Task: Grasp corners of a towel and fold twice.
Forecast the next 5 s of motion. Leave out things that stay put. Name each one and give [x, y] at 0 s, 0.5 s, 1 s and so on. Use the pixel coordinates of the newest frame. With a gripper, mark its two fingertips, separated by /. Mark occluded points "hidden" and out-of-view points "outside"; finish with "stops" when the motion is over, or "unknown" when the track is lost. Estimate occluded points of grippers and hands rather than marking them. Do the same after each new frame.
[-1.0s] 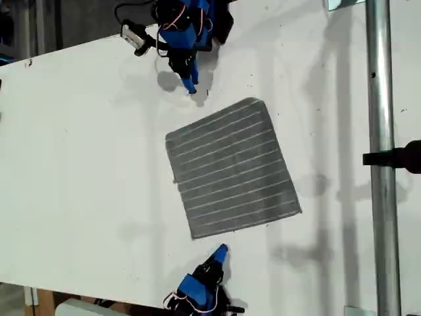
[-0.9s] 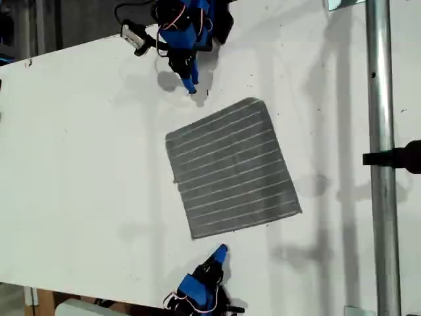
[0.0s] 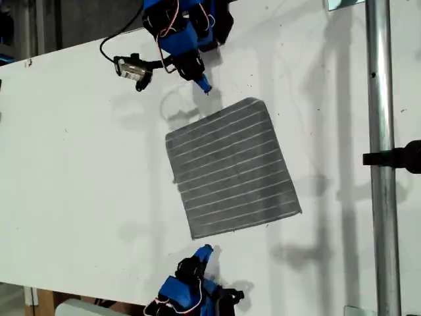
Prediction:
gray striped towel: [231, 170] [231, 170] [231, 170] [230, 170] [229, 170] [229, 170] [230, 170] [228, 172] [223, 179] [215, 185] [208, 190]
robot's left gripper: [209, 243]/[209, 243] [247, 229]/[247, 230] [254, 229]/[246, 241] [256, 229]/[249, 240] [264, 215]/[255, 228] [283, 205]/[273, 216] [284, 204]/[278, 211] [278, 210]/[277, 211] [292, 225]/[291, 226] [250, 226]/[249, 226] [205, 235]/[205, 236]
robot's right gripper: [206, 91]/[206, 91] [239, 91]/[238, 90] [242, 100]/[225, 89] [241, 108]/[239, 107] [241, 109]/[241, 109] [240, 110]/[240, 110] [241, 112]/[241, 112] [242, 114]/[242, 114] [262, 115]/[261, 115] [219, 140]/[218, 139] [174, 156]/[174, 156]

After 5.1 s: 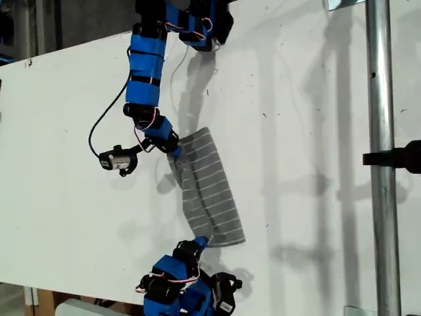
gray striped towel: [207, 190] [212, 185] [211, 176] [210, 175] [210, 175] [210, 172] [211, 159] [211, 152] [211, 145] [211, 139] [211, 139]
robot's left gripper: [207, 235]/[207, 235] [235, 229]/[235, 230] [230, 242]/[229, 252] [229, 261]/[229, 261] [232, 253]/[232, 253] [233, 254]/[233, 254] [235, 256]/[235, 256] [233, 255]/[233, 255] [234, 254]/[234, 254] [233, 252]/[233, 252] [223, 245]/[223, 245]
robot's right gripper: [177, 154]/[177, 154] [200, 142]/[200, 142] [198, 126]/[187, 115] [190, 89]/[183, 73] [188, 105]/[186, 84] [192, 125]/[189, 109] [199, 118]/[199, 117] [196, 100]/[196, 99] [197, 144]/[195, 133] [182, 135]/[182, 133] [198, 85]/[198, 84]

